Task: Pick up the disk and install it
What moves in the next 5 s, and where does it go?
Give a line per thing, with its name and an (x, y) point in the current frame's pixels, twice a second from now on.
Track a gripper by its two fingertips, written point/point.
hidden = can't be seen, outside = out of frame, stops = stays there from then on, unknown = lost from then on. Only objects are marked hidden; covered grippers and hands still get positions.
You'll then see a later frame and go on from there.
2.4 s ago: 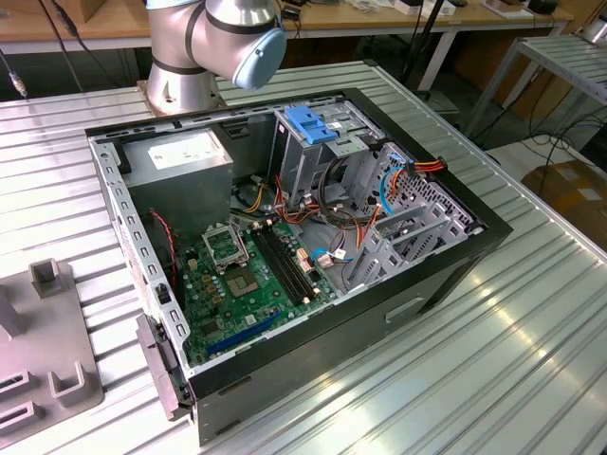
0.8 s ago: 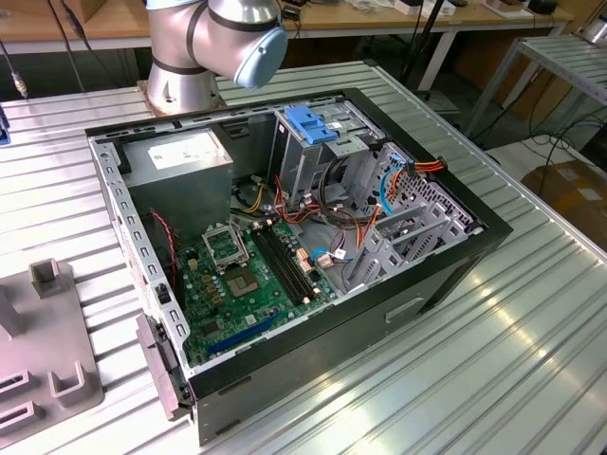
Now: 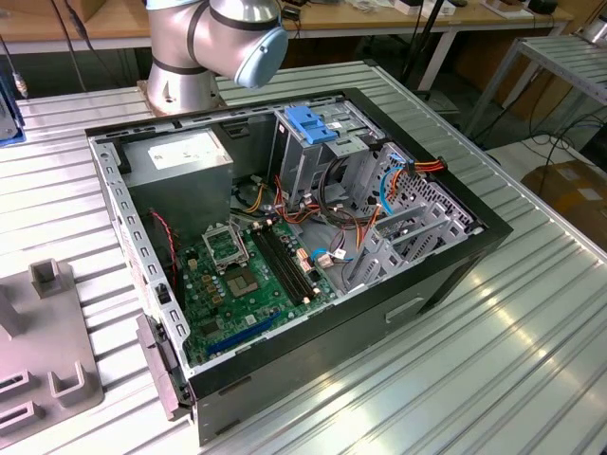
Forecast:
hard disk in blue caddy: (8, 114) (11, 104) (15, 94) (19, 83) (24, 79) (29, 75) (35, 72) (41, 72) (46, 73) (49, 75) (58, 77)

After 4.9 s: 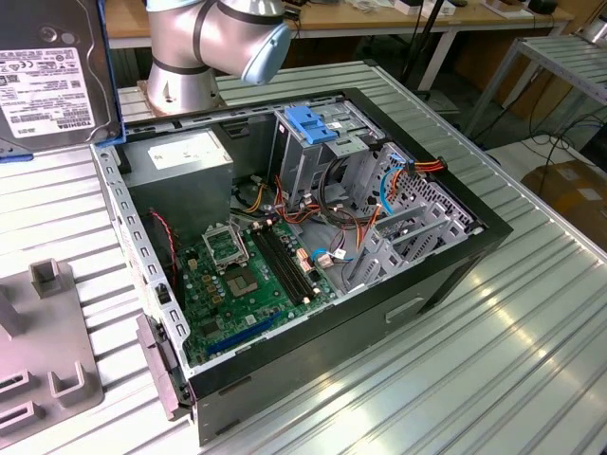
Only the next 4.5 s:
hard disk in blue caddy: (56, 78) (67, 76) (76, 75) (85, 74) (93, 73) (101, 72) (115, 71) (126, 70) (137, 70) (147, 68)
gripper: outside outside (13, 22)/(18, 40) (28, 23)/(32, 40) (37, 23)/(42, 40) (46, 24)/(52, 41) (63, 24)/(70, 41) (81, 25)/(89, 41) (93, 25)/(101, 41) (105, 26)/(113, 41)

